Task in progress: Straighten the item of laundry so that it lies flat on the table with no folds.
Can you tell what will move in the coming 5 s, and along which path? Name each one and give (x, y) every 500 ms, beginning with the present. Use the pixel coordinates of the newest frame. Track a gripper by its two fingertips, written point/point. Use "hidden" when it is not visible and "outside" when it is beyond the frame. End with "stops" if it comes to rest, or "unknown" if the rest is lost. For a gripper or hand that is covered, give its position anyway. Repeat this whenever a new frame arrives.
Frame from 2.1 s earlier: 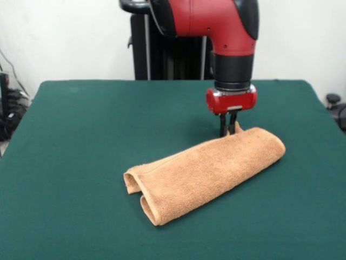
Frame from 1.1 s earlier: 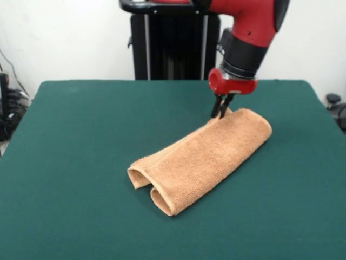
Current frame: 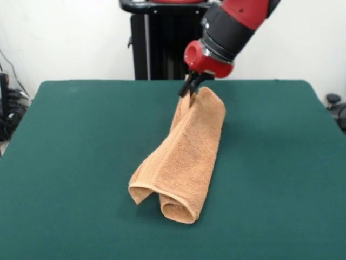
orange towel: (184, 157) (182, 150) (197, 147) (196, 137) (188, 137) (182, 161) (176, 163) (180, 165) (183, 164) (172, 165) (167, 169)
gripper: (187, 99)/(187, 99) (175, 81)/(175, 81) (163, 65)/(163, 65) (161, 52)/(161, 52) (156, 53)/(156, 53) (137, 143)/(137, 143) (158, 173)/(158, 173) (191, 166)/(191, 166) (195, 155)/(195, 155) (155, 155)/(155, 155) (91, 148)/(91, 148)

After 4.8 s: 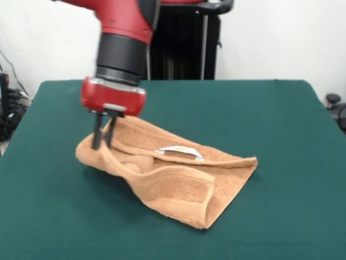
orange towel: (168, 169) (165, 169) (165, 173) (165, 174) (152, 175) (145, 176) (141, 178) (134, 182) (131, 184) stops
gripper: (102, 151)/(102, 151) (76, 146)/(76, 146) (89, 153)/(89, 153) (92, 157)/(92, 157) (65, 142)/(65, 142) (57, 137)/(57, 137) (76, 134)/(57, 135) (61, 126)/(36, 127) (58, 114)/(30, 116) (107, 125)/(81, 129) (148, 131)/(124, 137)

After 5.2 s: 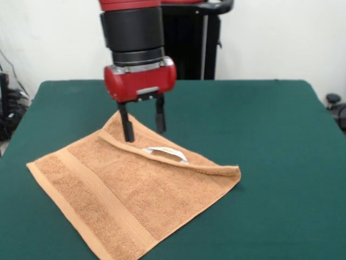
gripper: (158, 132)/(135, 139) (175, 137)/(153, 142) (171, 139)/(149, 142) (164, 142)/(140, 143) (156, 153)/(132, 154) (147, 169)/(133, 170) (144, 165)/(144, 165) (160, 154)/(160, 154) (153, 154)/(153, 154) (143, 152)/(143, 152) (145, 161)/(145, 161)

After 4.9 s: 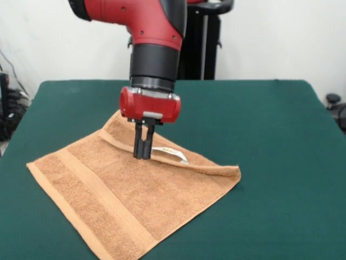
gripper: (144, 159)/(144, 159) (153, 166)/(153, 166) (152, 167)/(152, 167) (151, 165)/(151, 165) (148, 154)/(148, 154) (149, 144)/(149, 144) (156, 143)/(156, 143) (163, 146)/(163, 146) (180, 146)/(180, 146) (188, 143)/(188, 143) (195, 139)/(195, 139)

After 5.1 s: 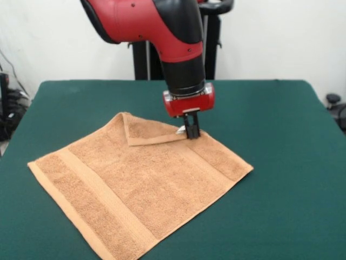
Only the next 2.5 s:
orange towel: (136, 180) (138, 177) (139, 172) stops
gripper: (196, 138)/(196, 138) (208, 131)/(208, 131) (200, 123)/(200, 123) (190, 116)/(190, 116) (190, 113)/(190, 113) (186, 110)/(186, 110)

